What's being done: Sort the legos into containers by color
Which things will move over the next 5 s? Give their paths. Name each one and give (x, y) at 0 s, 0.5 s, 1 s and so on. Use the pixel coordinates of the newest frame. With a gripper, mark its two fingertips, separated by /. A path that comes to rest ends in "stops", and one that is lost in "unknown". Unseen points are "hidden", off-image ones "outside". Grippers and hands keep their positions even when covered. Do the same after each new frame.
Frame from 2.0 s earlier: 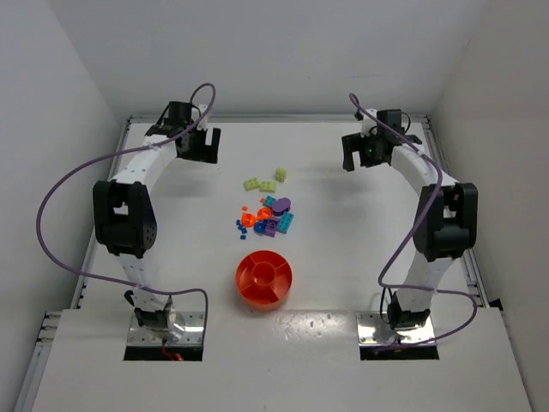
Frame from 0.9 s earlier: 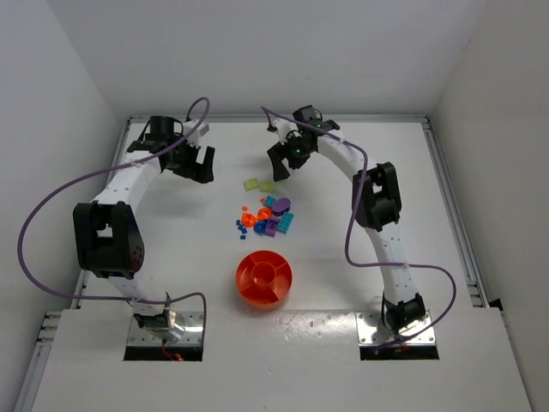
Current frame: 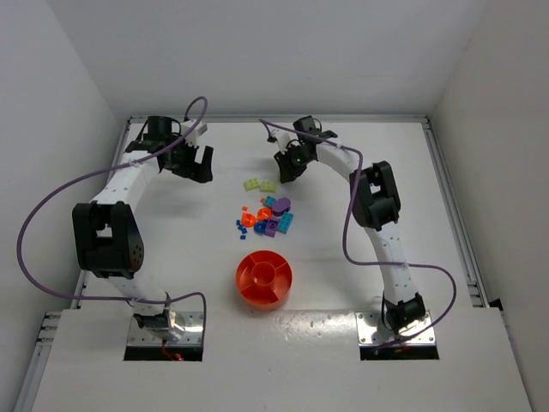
lime green curved brick: hidden (295, 176) (292, 215) (286, 231) (278, 246) (272, 256) (267, 259) stops
robot's left gripper: (189, 169)/(212, 178) (193, 173)/(214, 182) (198, 176)/(218, 186) (193, 179)/(215, 187) (182, 190)/(208, 196) (177, 201)/(203, 205) (185, 200)/(208, 207) (224, 184)/(240, 193) (240, 175)/(251, 190) (254, 182)/(258, 189) (246, 172)/(250, 180)
robot's right gripper: (282, 181)/(286, 177) (297, 180)/(299, 174) (296, 222)/(296, 216) (292, 237)/(291, 232) (284, 253)/(284, 247) (277, 262)/(277, 256) (280, 259)/(280, 245) (318, 207)/(325, 195) (324, 208)/(334, 196) (325, 208)/(335, 197) (309, 197)/(319, 189)

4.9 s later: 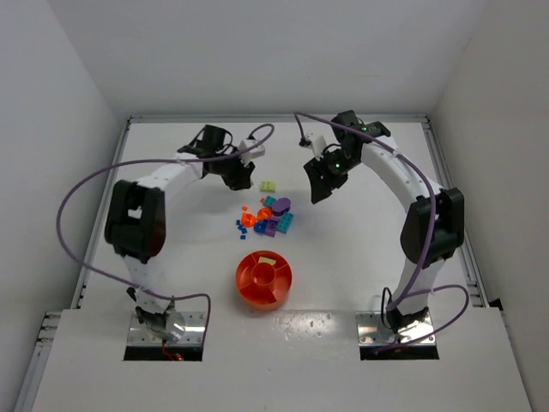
lime green brick: (248, 182) (251, 211) (266, 239) (271, 250) (277, 265) stops
lime green brick: (268, 186) (268, 186) (268, 186) (268, 186) (268, 186) (268, 186) hidden hidden hidden (268, 199) (268, 247)
robot's left gripper: (247, 179)/(251, 186) (255, 221)/(256, 231) (271, 248)/(270, 258) (272, 248)/(272, 258) (268, 241)/(267, 260) (223, 164)/(242, 184) (202, 171)/(221, 178) (202, 172)/(219, 178) (202, 171)/(219, 179) (199, 162)/(218, 168) (203, 177)/(221, 182)
robot's right gripper: (313, 202)/(322, 193) (297, 189)/(308, 184) (293, 186)/(306, 180) (293, 186)/(306, 180) (292, 187)/(304, 181) (273, 179)/(287, 166) (264, 191)/(273, 170) (266, 193)/(274, 174) (270, 192)/(273, 185) (270, 204)/(272, 196) (272, 255)/(272, 247)

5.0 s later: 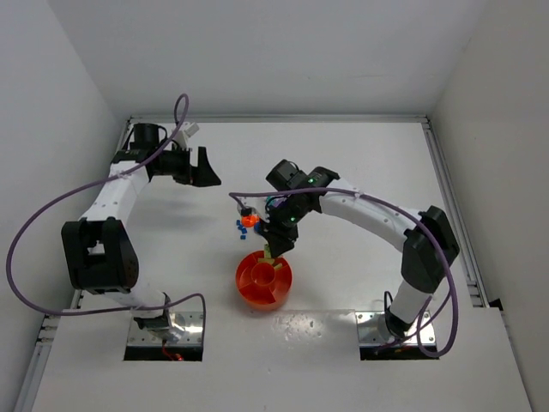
robot's left gripper: (203, 177)/(221, 182) (196, 175)/(217, 182) (202, 175)/(220, 185) (255, 191)/(269, 208) (277, 191)/(290, 206) (279, 193)/(289, 205) (282, 196)/(292, 210) (285, 199)/(290, 207) (288, 199)/(292, 206) (286, 198)/(290, 205) (283, 206)/(285, 210)
robot's right gripper: (272, 255)/(272, 247) (270, 268)/(269, 254) (267, 245)/(269, 229) (318, 192)/(331, 184) (327, 196)/(341, 189) stops

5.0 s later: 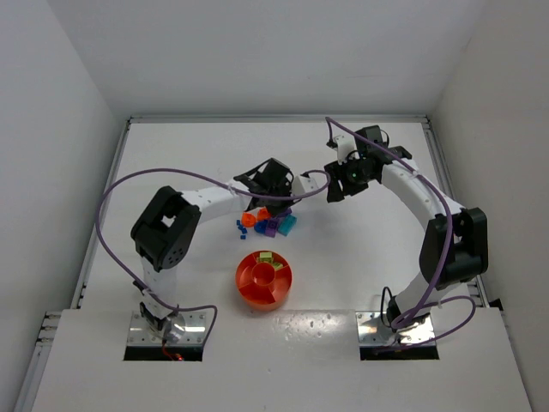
purple rounded lego: (282, 211) hidden (275, 205) (275, 203) (275, 202) (277, 201) (275, 202) (274, 203) (272, 203) (221, 224) (220, 251)
robot's left gripper: (283, 206)/(285, 210) (276, 195)/(286, 214) (280, 185)/(289, 196) (280, 194)/(290, 204) (279, 192)/(290, 203) (276, 179)/(289, 192) (271, 184)/(287, 197) (274, 192)/(284, 201) (273, 195)/(279, 201) (219, 216)/(225, 224) (221, 245)/(223, 254)

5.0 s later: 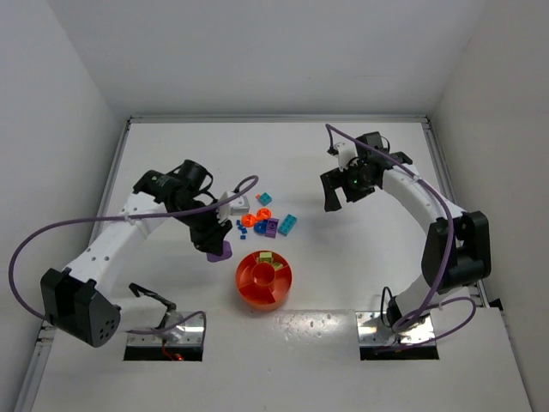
lime green curved brick: (265, 260) (265, 260) (265, 260) (265, 260) (265, 260) (265, 260) (268, 262) (279, 267) (283, 275) stops
lime green brick: (277, 266) (277, 266) (277, 266) (277, 266) (277, 266) (277, 266) (279, 269) (284, 278) (282, 288) (284, 286) (285, 284)
lime green brick: (266, 256) (266, 256) (266, 256) (266, 256) (266, 256) (266, 256) (269, 257) (282, 263) (287, 273) (287, 271) (286, 269)
purple rounded lego: (220, 251) (234, 266) (241, 254) (239, 244) (234, 261) (237, 265) (242, 263) (252, 256) stops
robot's left gripper: (221, 245)/(223, 254) (236, 259)/(237, 268) (245, 251)/(248, 259) (243, 236)/(247, 245) (239, 257)/(241, 267) (240, 260)/(242, 270) (245, 260)/(247, 269) (256, 252)/(258, 261) (258, 251)/(261, 260) stops

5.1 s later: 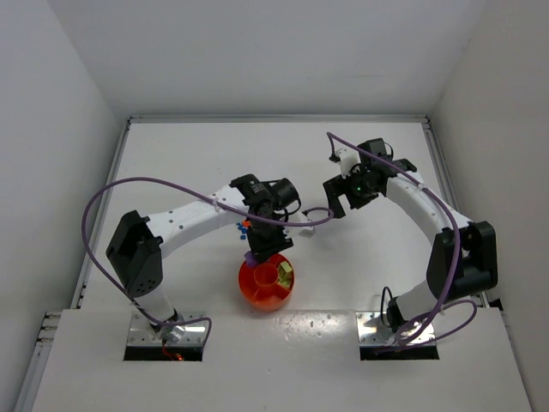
purple rectangular brick: hidden hidden (271, 227) (271, 227) (271, 227) (270, 228) (266, 231) (267, 229) (271, 224) (273, 223) (268, 251)
robot's left gripper: (260, 252)/(263, 263) (264, 236)/(271, 258) (264, 209)/(273, 221) (277, 209)/(284, 215) (280, 212)/(287, 217) (272, 214)/(283, 224) (263, 224)/(274, 234) (267, 232)/(274, 238) (273, 208)/(279, 214) (267, 228)/(268, 238) (262, 259)/(260, 268)

